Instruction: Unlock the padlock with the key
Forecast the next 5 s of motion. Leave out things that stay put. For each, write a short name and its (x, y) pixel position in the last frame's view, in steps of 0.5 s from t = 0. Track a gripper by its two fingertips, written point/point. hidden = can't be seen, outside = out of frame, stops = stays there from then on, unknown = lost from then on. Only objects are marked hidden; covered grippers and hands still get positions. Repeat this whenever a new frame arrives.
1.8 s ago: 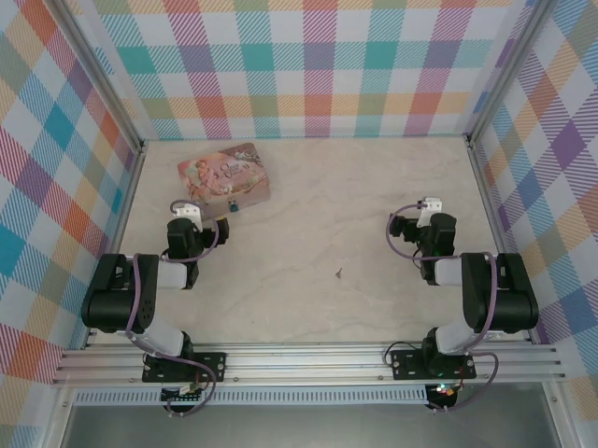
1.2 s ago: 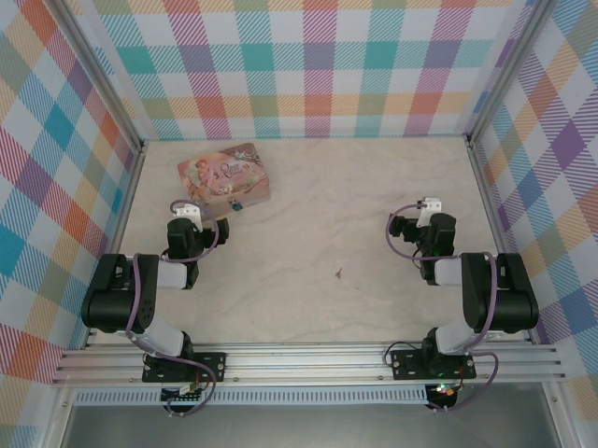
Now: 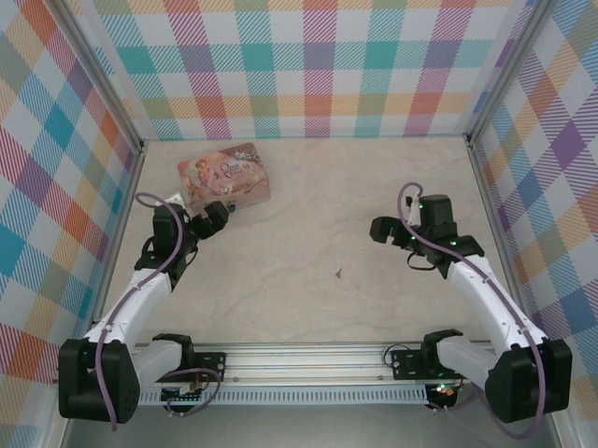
robot's left gripper: (195, 221)/(221, 207) (234, 240)/(259, 229) (236, 240)/(261, 228) (235, 241)/(260, 229) (235, 241)/(260, 229) (237, 241)/(262, 229) (252, 226)/(271, 211) (282, 225)/(286, 201) (294, 236)/(290, 218) (292, 232)/(287, 215) (292, 229)/(288, 215)
robot's right gripper: (375, 227)/(405, 234) (332, 271)/(359, 270) (333, 272)/(345, 271) (334, 273)/(341, 272) (336, 274)/(340, 274) (341, 273)/(341, 273) (338, 246)/(338, 246) (324, 220)/(325, 220) (304, 213)/(304, 212) (293, 218)/(293, 218) (288, 221)/(288, 221)

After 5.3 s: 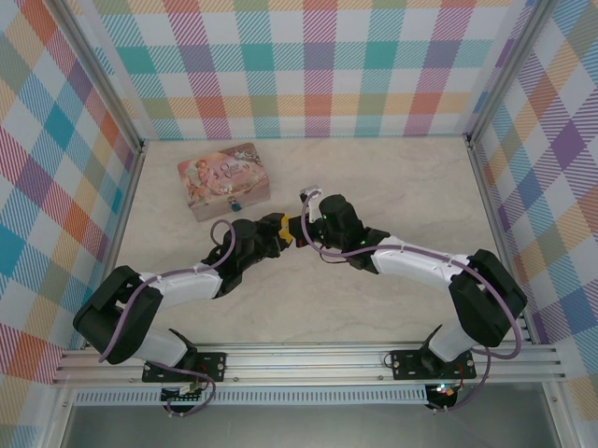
small metal key: hidden hidden hidden hidden hidden (301, 191) (303, 190) (305, 191) (311, 199) (321, 211) (325, 214)
robot's left gripper: (291, 227)/(288, 217) (290, 225)/(288, 219) (289, 222)/(289, 222) (285, 203)/(285, 202) (294, 182)/(294, 182) (300, 179)/(300, 179) (302, 179)/(302, 179) (300, 179)/(302, 179) (251, 179)/(269, 173) (242, 180)/(274, 178) (251, 175)/(281, 177)
robot's right gripper: (288, 221)/(288, 221) (290, 222)/(291, 222) (291, 223)/(292, 223) (315, 211)/(325, 209) (307, 210)/(314, 207) (302, 197)/(306, 194) (299, 194)/(301, 193) (303, 194)/(303, 194) (317, 208)/(318, 208) (326, 218)/(326, 218) (328, 220)/(328, 220)

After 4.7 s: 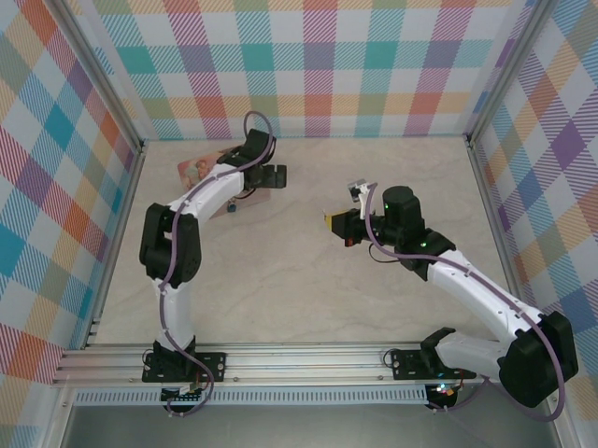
pink tin box: (224, 181) (228, 182) (240, 189) (270, 203) (293, 211) (298, 212) (299, 211) (303, 205) (305, 203) stops
small blue padlock: (232, 206) (235, 209) (236, 210) hidden (286, 242) (290, 241) (293, 241) (294, 237) hidden hidden hidden
small metal key: (324, 214) (325, 214) (334, 212) (357, 211) (369, 213) (366, 217) hidden hidden hidden hidden hidden
robot's left gripper: (245, 176)/(276, 177) (253, 176)/(283, 178) (266, 192)/(296, 197) (293, 217)/(325, 222) (323, 220)/(354, 226) (278, 221)/(310, 222) (256, 239)/(280, 232) (266, 218)/(288, 211) (275, 226)/(294, 224) (281, 227)/(299, 226) (287, 227)/(302, 227)
robot's right gripper: (327, 219)/(328, 219) (328, 220)/(328, 220) (331, 222)/(331, 222) (366, 213)/(366, 213) (373, 219)/(374, 219) (364, 223)/(364, 223) (346, 225)/(346, 225) stops

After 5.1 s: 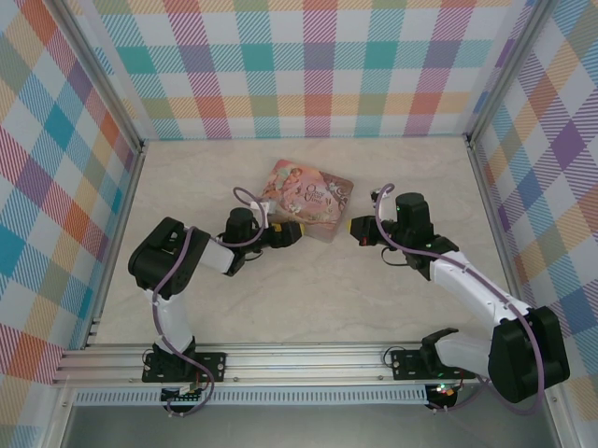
robot's left gripper: (288, 228)/(303, 228) (291, 230)/(306, 230) (291, 229)/(304, 230) (291, 228)/(300, 229) (291, 227)/(297, 228) (295, 235)/(300, 234) (298, 236)/(301, 235) (299, 240)/(301, 238) (300, 241)/(302, 239) (301, 237)/(303, 236) (286, 239)/(298, 230)
robot's right gripper: (348, 224)/(349, 224) (349, 226)/(350, 226) (350, 225)/(350, 225) (350, 226)/(351, 226) (350, 226)/(351, 226) (346, 241)/(347, 241) (335, 261)/(335, 261) (323, 262)/(323, 262) (315, 253)/(315, 253) (319, 251)/(319, 250) (330, 239)/(330, 239)

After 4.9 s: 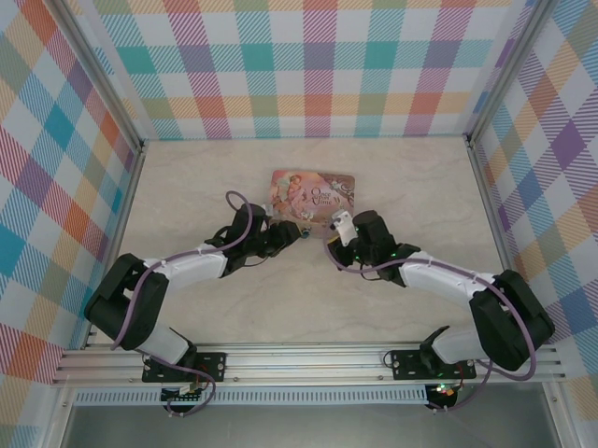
pink tin box: (312, 204) (312, 204) (312, 204) (312, 206) (314, 210) (311, 218) (310, 220) (312, 220) stops
small blue padlock: (305, 232) (311, 233) (305, 232) (307, 235) (309, 239) (308, 248) (303, 249) (303, 248) hidden hidden hidden
robot's left gripper: (289, 240)/(299, 233) (268, 234)/(287, 223) (264, 234)/(286, 225) (266, 237)/(289, 229) (269, 235)/(291, 228) (280, 246)/(302, 247) (289, 252)/(310, 258) (289, 248)/(310, 258) (291, 246)/(308, 253) stops
robot's right gripper: (328, 244)/(329, 244) (313, 195)/(313, 194) (310, 203)/(311, 202) (312, 211)/(312, 212) (315, 214)/(316, 214) (311, 225)/(311, 225) stops

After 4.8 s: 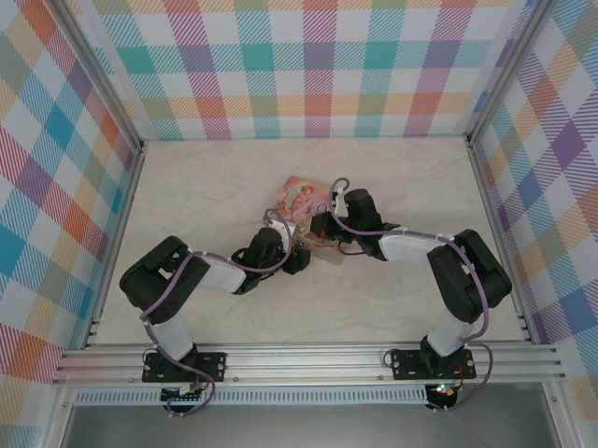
pink tin box: (314, 219) (317, 220) (320, 220) (322, 219) (323, 218) (326, 213) (326, 211) stops
small metal key: hidden hidden hidden hidden (332, 252) hidden hidden hidden hidden hidden (319, 245)
robot's left gripper: (295, 247)/(308, 252) (295, 246)/(306, 249) (298, 246)/(306, 248) (299, 244)/(306, 245) (300, 245)/(306, 245) (307, 240)/(312, 239) stops
robot's right gripper: (309, 226)/(309, 226) (309, 226)/(309, 226) (310, 227)/(310, 227) (318, 226)/(318, 226) (333, 255)/(333, 255) (332, 264)/(332, 264) (326, 264)/(327, 264) (320, 255)/(320, 255) (320, 252)/(321, 252) stops

